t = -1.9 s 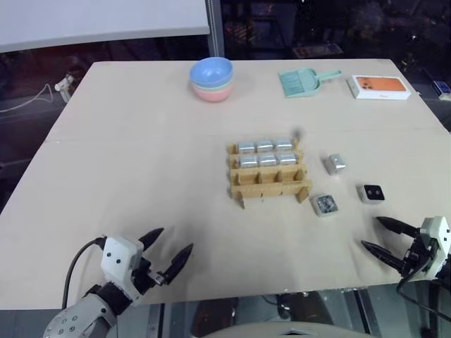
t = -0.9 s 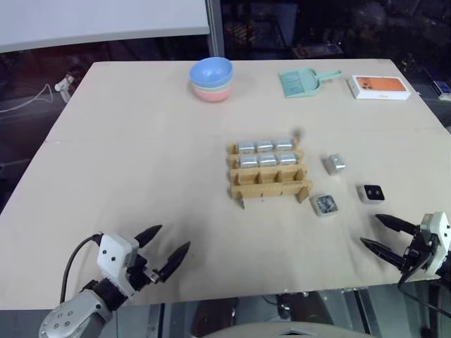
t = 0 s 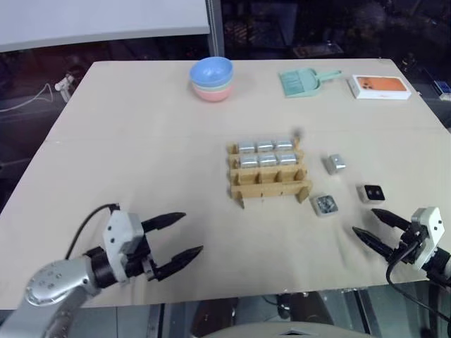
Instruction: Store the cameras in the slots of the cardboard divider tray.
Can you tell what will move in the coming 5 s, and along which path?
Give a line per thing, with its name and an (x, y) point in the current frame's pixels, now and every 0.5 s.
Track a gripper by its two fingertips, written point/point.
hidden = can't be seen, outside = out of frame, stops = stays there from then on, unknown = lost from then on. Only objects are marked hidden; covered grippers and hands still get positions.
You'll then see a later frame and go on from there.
silver camera with black face: (371, 194) (371, 194) (370, 192) (325, 176) (269, 170) (246, 170) (245, 170) (245, 167) (252, 168) (254, 168) (252, 172)
left gripper: (186, 214)/(204, 246) (185, 203)/(191, 249) (187, 200)/(193, 246) (202, 167)/(217, 197) (225, 158)/(242, 179) (237, 159)/(250, 174) (238, 162)/(246, 171) (240, 159)/(247, 167) (246, 160)/(254, 170) (247, 157)/(256, 169) (239, 148)/(247, 168)
right gripper: (352, 227)/(371, 209) (357, 201)/(385, 196) (358, 195)/(379, 192) (316, 185)/(328, 166) (264, 180)/(267, 156) (247, 184)/(246, 157) (257, 194)/(257, 159) (314, 213)/(316, 177) (378, 221)/(381, 186) (388, 227)/(390, 190) (381, 227)/(385, 192)

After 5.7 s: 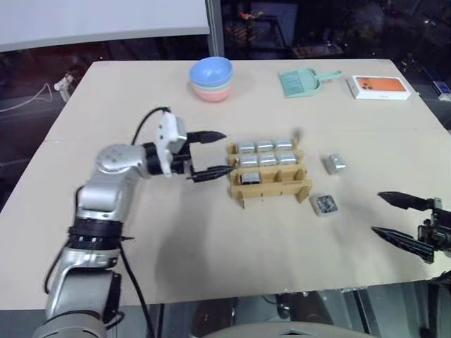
silver camera with mottled grey face: (324, 206) (321, 204) (321, 204) (319, 203) (314, 193) (307, 176) (294, 165) (264, 176) (251, 183) (254, 183) (261, 175)
left gripper: (227, 136)/(236, 168) (195, 156)/(197, 193) (178, 168)/(177, 208) (177, 171)/(176, 211) (190, 170)/(188, 209) (212, 169)/(210, 204) (233, 168)/(232, 197) (250, 168)/(254, 189) (253, 168)/(258, 187) (256, 170)/(260, 180) (261, 165)/(265, 175)
right gripper: (371, 227)/(377, 194) (338, 180)/(359, 161) (316, 218)/(327, 195) (302, 212)/(323, 193) (297, 200)/(315, 180) (294, 185)/(303, 160) (284, 175)/(286, 146) (255, 188)/(251, 160) (244, 197)/(238, 168) (250, 195)/(248, 164) (283, 199)/(297, 161)

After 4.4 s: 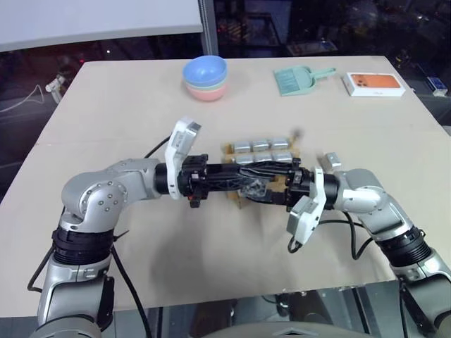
silver camera with mottled grey face: (253, 184) (258, 177) (272, 167) (275, 167) (274, 171) (273, 176) (270, 177) stops
small silver camera: (330, 163) (334, 163) (335, 164) (336, 165) (336, 165) (336, 165) (333, 163) (335, 163) (336, 161) (310, 161) (290, 171)
left gripper: (256, 170)/(259, 181) (259, 167)/(262, 177) (272, 159)/(276, 168) (273, 160)/(278, 170) (273, 160)/(277, 175) (272, 161)/(277, 181) (248, 144)/(253, 175) (206, 149)/(211, 182) (208, 144)/(214, 179) (204, 142)/(211, 176) (197, 146)/(206, 180)
right gripper: (245, 196)/(240, 168) (269, 189)/(283, 149) (337, 236)/(352, 209) (338, 230)/(354, 204) (337, 226)/(354, 200) (336, 223)/(354, 197) (333, 202)/(356, 181) (324, 161)/(352, 152) (329, 158)/(341, 154) (302, 163)/(309, 151) (288, 177)/(285, 163)

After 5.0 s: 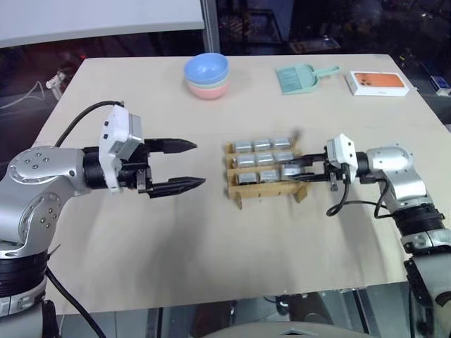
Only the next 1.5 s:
right gripper: (288, 177)/(285, 163) (289, 189)/(282, 161) (288, 187)/(287, 154) (288, 186)/(288, 152)

